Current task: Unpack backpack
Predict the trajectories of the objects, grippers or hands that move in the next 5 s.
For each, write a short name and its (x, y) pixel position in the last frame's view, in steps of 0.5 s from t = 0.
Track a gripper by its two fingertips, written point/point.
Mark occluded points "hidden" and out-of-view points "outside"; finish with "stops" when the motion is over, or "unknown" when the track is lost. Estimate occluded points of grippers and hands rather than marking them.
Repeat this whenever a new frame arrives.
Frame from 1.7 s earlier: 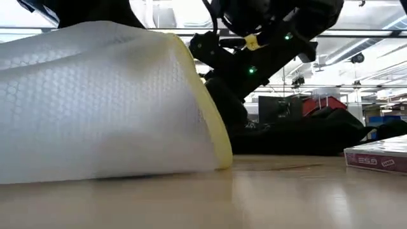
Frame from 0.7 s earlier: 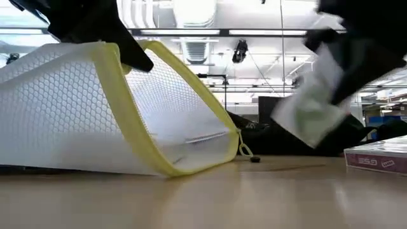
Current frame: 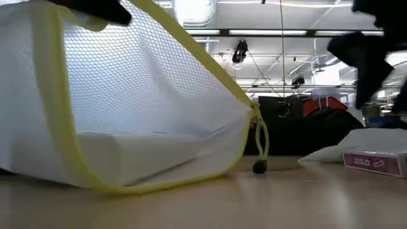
white mesh pouch with yellow zipper: (111, 99) (116, 96) (116, 97) (113, 101) (111, 102) (95, 99) (92, 97) (89, 100) (79, 103) (67, 99) (64, 97)
white box with blue face: (118, 159) (120, 157) (125, 156) (133, 155) (140, 155) (165, 144) (162, 149) (156, 151) (156, 151) (134, 150) (132, 151)
left gripper: (131, 19)/(126, 25) (142, 19)/(138, 24) (147, 26)/(143, 32) (147, 38)/(143, 44) (149, 41)/(145, 47) (145, 38)/(140, 42) (143, 37)/(138, 41) (134, 39)/(128, 44) (108, 51)/(102, 55) (108, 48)/(102, 52) (105, 48)/(99, 52)
right gripper: (397, 111)/(359, 107) (216, 73)/(208, 75) (172, 109)/(171, 106) (168, 108)/(175, 111) (154, 119)/(172, 122) (162, 127)/(178, 127) (149, 114)/(167, 114) (149, 134)/(169, 134) (146, 135)/(169, 135) (134, 116)/(159, 118) (132, 130)/(156, 132)

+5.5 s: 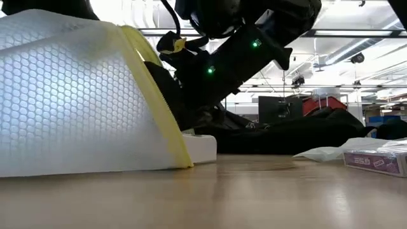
white mesh pouch with yellow zipper: (67, 97) (65, 99) (62, 100) (60, 101) (60, 98) (60, 94) (60, 93) (57, 100) (47, 115) (41, 126) (43, 126)
white box with blue face: (140, 151) (140, 151) (140, 151) (139, 150) (132, 148) (125, 146) (118, 148) (118, 151) (124, 152) (125, 150) (126, 149)
left gripper: (111, 46)/(105, 50) (108, 53)/(102, 58) (105, 60)/(100, 66) (102, 65)/(97, 70) (98, 57)/(93, 62) (95, 49)/(88, 54) (95, 41)/(88, 45) (86, 48)/(79, 53) (62, 83)/(55, 87) (52, 107)/(45, 111) (49, 109)/(43, 112)
right gripper: (137, 135)/(158, 135) (136, 133)/(157, 134) (136, 130)/(155, 132) (135, 128)/(154, 130) (133, 128)/(153, 130) (131, 127)/(152, 129) (132, 129)/(152, 131) (136, 131)/(151, 133) (135, 129)/(150, 132) (124, 125)/(149, 131) (116, 124)/(145, 130)

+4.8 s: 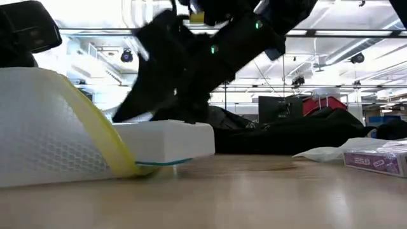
white mesh pouch with yellow zipper: (41, 127) (45, 124) (48, 118) (51, 111) (51, 122) (52, 127) (54, 129) (54, 128) (56, 114) (58, 107) (60, 108)
white box with blue face: (127, 146) (124, 152) (127, 152) (130, 151) (139, 153) (146, 153) (148, 150) (143, 149) (141, 149) (146, 149) (159, 150)
left gripper: (48, 111)/(41, 114) (51, 105)/(45, 108) (66, 92)/(60, 96) (81, 79)/(76, 83) (66, 95)/(60, 99) (63, 106)/(57, 109) (67, 111)/(61, 114) (70, 107)/(63, 110) (74, 85)/(68, 89) (78, 73)/(72, 77) (79, 71)/(73, 75)
right gripper: (114, 121)/(148, 127) (120, 128)/(141, 135) (126, 129)/(144, 133) (133, 129)/(146, 132) (138, 115)/(155, 123) (146, 118)/(167, 126) (155, 130)/(177, 134) (156, 129)/(173, 131) (153, 123)/(165, 124) (158, 129)/(168, 130) (170, 138)/(181, 139)

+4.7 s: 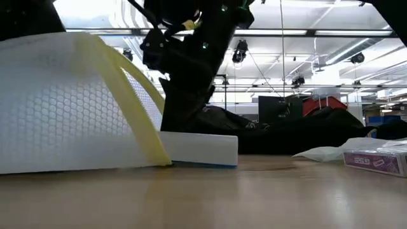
white mesh pouch with yellow zipper: (58, 107) (62, 108) (64, 111) (64, 112) (67, 111) (69, 111) (73, 109) (87, 102) (108, 92) (135, 82) (152, 81)
white packet with green print: (353, 151) (353, 151) (353, 151) (353, 151) (353, 151) (353, 151) (353, 152) (351, 151) (343, 152) (333, 153) (323, 155)
white box with blue face: (149, 149) (165, 151) (177, 152) (201, 141) (259, 106) (366, 106) (385, 123) (367, 101) (348, 98) (330, 108) (313, 122)
small purple box: (388, 159) (388, 159) (388, 159) (388, 159) (388, 159) (388, 159) (388, 160) (386, 160) (383, 161) (379, 163) (376, 164)
left gripper: (79, 71)/(73, 75) (79, 71)/(73, 75) (80, 73)/(74, 77) (85, 73)/(80, 77) (87, 70)/(83, 77) (86, 70)/(83, 77) (95, 67)/(91, 74) (114, 46)/(110, 53) (140, 29)/(135, 35) (172, 15)/(166, 20) (196, 20)/(190, 25)
right gripper: (163, 135)/(173, 136) (175, 140)/(186, 140) (184, 143)/(195, 143) (202, 133)/(208, 133) (251, 99)/(245, 101) (383, 103)/(356, 105) (383, 121)/(371, 121) (373, 96)/(349, 101) (354, 90)/(328, 94) (330, 98)/(308, 97) (300, 96)/(286, 91)

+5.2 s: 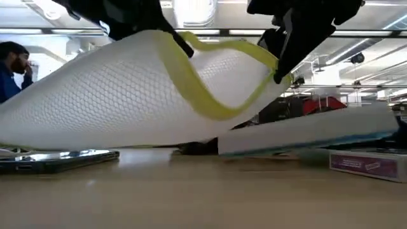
white mesh pouch with yellow zipper: (143, 95) (136, 77) (120, 66) (105, 66) (94, 70) (87, 74) (86, 80) stops
white box with blue face: (308, 132) (298, 138) (294, 140) (304, 141) (321, 143) (337, 147) (339, 149) (336, 149) (331, 149) (328, 146) (307, 151)
small purple box: (378, 165) (380, 165) (380, 165) (383, 165) (389, 165) (393, 165) stops
left gripper: (193, 52)/(189, 57) outside outside outside outside (111, 3)/(107, 9) (108, 13)/(105, 19) (107, 22)/(104, 29) stops
right gripper: (278, 82)/(273, 73) (304, 58)/(287, 64) (337, 73)/(313, 81) (353, 100)/(329, 103) (355, 118)/(333, 118) (365, 133)/(342, 129) (358, 134)/(337, 132) (344, 138)/(326, 137) (343, 153)/(324, 144) (334, 151)/(317, 141) (298, 85)/(294, 82)

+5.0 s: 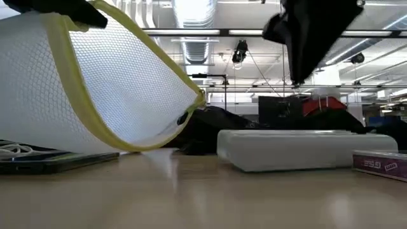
white box with blue face: (307, 151) (305, 153) (305, 153) (301, 153) (304, 145) (298, 142) (283, 146) (262, 152) (237, 159) (230, 161) (223, 161)
right gripper: (298, 85)/(294, 82) (329, 104)/(312, 106) (338, 148)/(296, 141) (324, 156)/(293, 146) (325, 150)/(298, 140) (333, 121)/(306, 117) (340, 84)/(313, 89) (332, 96)/(297, 100) (314, 141)/(266, 137) (302, 151)/(252, 145) (288, 152)/(239, 145)

